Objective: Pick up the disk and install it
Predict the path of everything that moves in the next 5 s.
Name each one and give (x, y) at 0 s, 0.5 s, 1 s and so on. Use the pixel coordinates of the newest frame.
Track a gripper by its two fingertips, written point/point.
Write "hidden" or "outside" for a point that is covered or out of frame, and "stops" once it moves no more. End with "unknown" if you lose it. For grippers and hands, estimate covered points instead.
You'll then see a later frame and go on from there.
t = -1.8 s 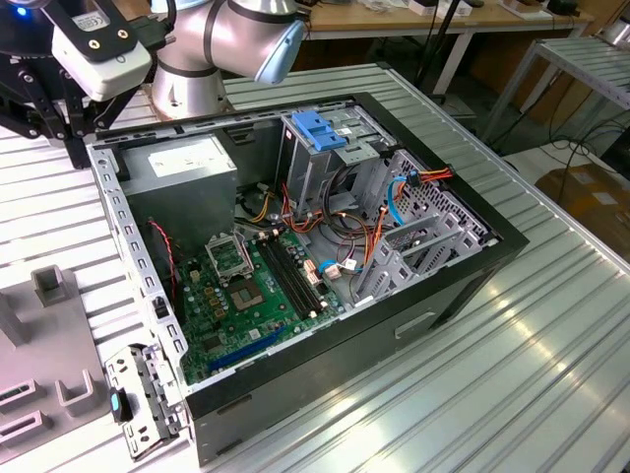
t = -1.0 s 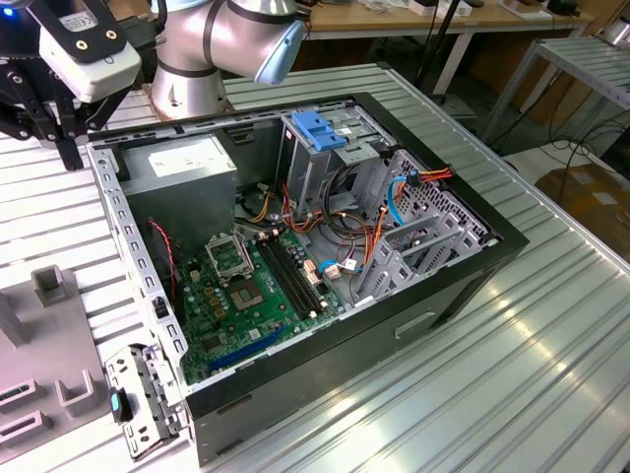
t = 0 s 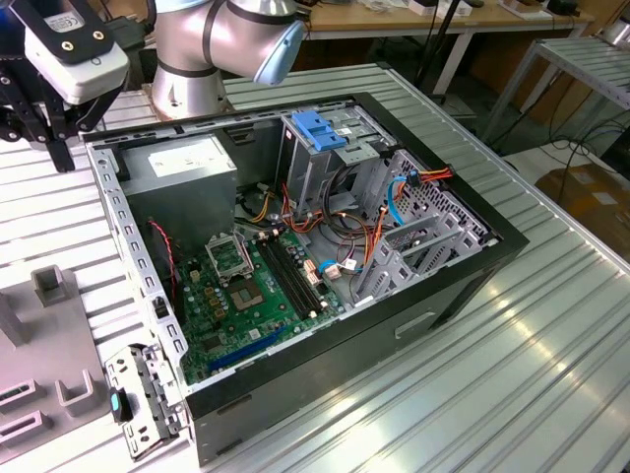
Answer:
gripper: (73, 171)/(72, 171) (70, 171)/(69, 172) (67, 172)/(66, 172) (63, 173)/(62, 173) (59, 174)/(58, 174) (55, 175)/(54, 175) (51, 175)/(50, 176) (45, 177)/(45, 177) (41, 178)/(41, 178) (37, 178)/(37, 178) (33, 179)/(32, 180)

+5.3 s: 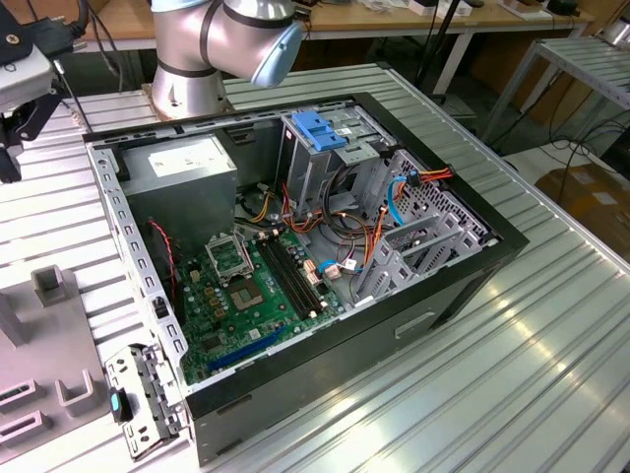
gripper: (19, 182)/(18, 182) (4, 185)/(3, 186) outside outside outside outside outside outside outside outside outside

